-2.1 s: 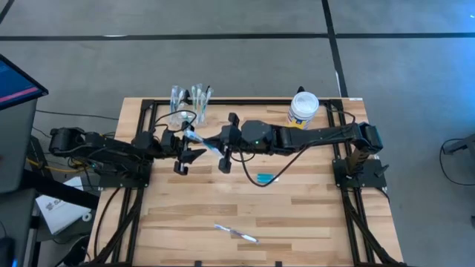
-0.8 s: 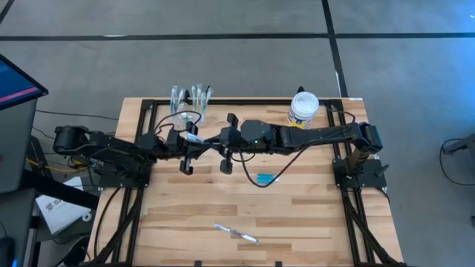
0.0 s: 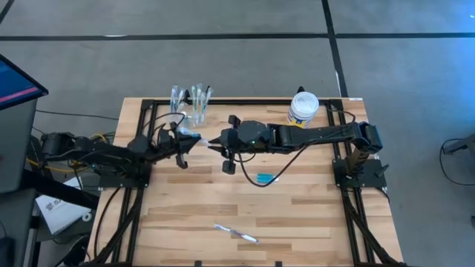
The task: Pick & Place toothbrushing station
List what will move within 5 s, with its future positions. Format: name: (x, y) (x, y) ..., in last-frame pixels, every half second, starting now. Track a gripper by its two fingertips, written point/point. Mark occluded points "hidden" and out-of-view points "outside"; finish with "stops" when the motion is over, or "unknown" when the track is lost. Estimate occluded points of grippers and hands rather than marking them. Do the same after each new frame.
plastic-wrapped toothbrush: (200, 139) (192, 125) (189, 118) (185, 110) (188, 104) (192, 101) (194, 102) (195, 103) (196, 104) stops
robot's left gripper: (201, 136)/(201, 136) (197, 127)/(197, 127) (193, 120)/(193, 121) (192, 113)/(192, 113) (196, 108)/(196, 108) (195, 104)/(195, 104) (196, 106)/(196, 106) (197, 110)/(198, 110) (197, 110)/(200, 111) (197, 110)/(203, 113) (199, 112)/(204, 116)
robot's right gripper: (208, 147)/(209, 143) (213, 152)/(214, 148) (218, 158)/(219, 155) (231, 162)/(231, 158) (231, 165)/(232, 161) stops

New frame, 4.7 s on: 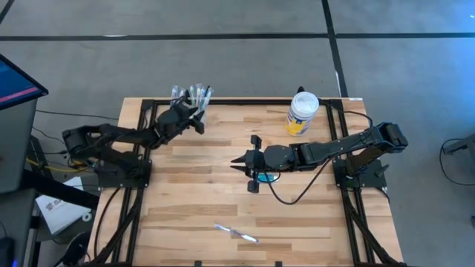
robot's left gripper: (199, 108)/(204, 112) (204, 121)/(208, 125) (213, 141)/(215, 146) (215, 155)/(216, 161) stops
robot's right gripper: (231, 166)/(231, 163) (235, 169)/(236, 165) (245, 182)/(245, 178) (259, 187)/(259, 183) (269, 184)/(270, 181) (274, 182)/(275, 180) (277, 181)/(277, 179) (276, 181)/(276, 177) (277, 179)/(278, 174) (275, 176)/(275, 171) (273, 177)/(273, 172)

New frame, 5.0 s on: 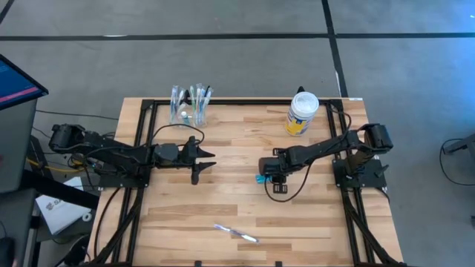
teal toothpaste tube: (266, 178) (266, 178) (266, 177) (264, 176) (260, 171) (254, 170) (249, 170) (243, 173) (238, 176) (231, 178) (225, 181)
robot's left gripper: (215, 156)/(216, 162) (215, 156)/(216, 162) (215, 156)/(216, 163) (213, 156)/(214, 162) (214, 156)/(215, 162) (215, 158)/(215, 164) (216, 160)/(216, 165) (216, 160)/(216, 165) (218, 161)/(217, 165) (217, 165)/(216, 167) (219, 176)/(218, 178)
robot's right gripper: (273, 177)/(273, 172) (274, 177)/(274, 172) (275, 180)/(275, 175) (272, 180)/(273, 176) (267, 174)/(267, 170) (263, 169)/(262, 165) (259, 167)/(258, 163) (253, 168)/(252, 164) (247, 167)/(246, 164) (241, 168)/(240, 165) (232, 171)/(229, 170)

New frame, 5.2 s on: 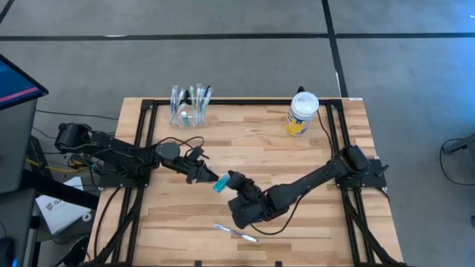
teal toothpaste tube: (223, 182) (223, 182) (223, 183) (223, 183) (223, 183) (225, 182) (212, 162) (199, 142) (189, 126) (185, 123) (183, 120)
robot's left gripper: (219, 178)/(218, 180) (221, 178)/(220, 180) (228, 187)/(228, 188) (228, 188)/(227, 189) (228, 188)/(227, 189) (229, 186)/(228, 187) (220, 161)/(220, 164) (198, 137)/(200, 139) (191, 125)/(194, 127) (183, 120)/(187, 122) (184, 121)/(188, 123)
robot's right gripper: (232, 173)/(230, 171) (232, 172)/(230, 171) (232, 172)/(230, 171) (232, 173)/(230, 171) (236, 177)/(232, 173) (248, 171)/(246, 166) (259, 165)/(260, 159) (259, 158)/(262, 153) (251, 167)/(253, 161) (240, 172)/(242, 166) (240, 172)/(242, 166)

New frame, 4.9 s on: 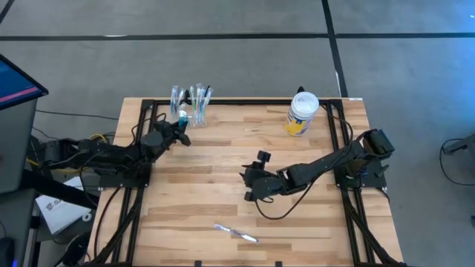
teal toothpaste tube: (183, 121) (187, 119) (187, 112) (186, 108) (188, 106) stops
robot's left gripper: (183, 120)/(187, 121) (189, 118)/(192, 120) (188, 112)/(192, 113) (186, 107)/(190, 108) (188, 103)/(191, 104) stops

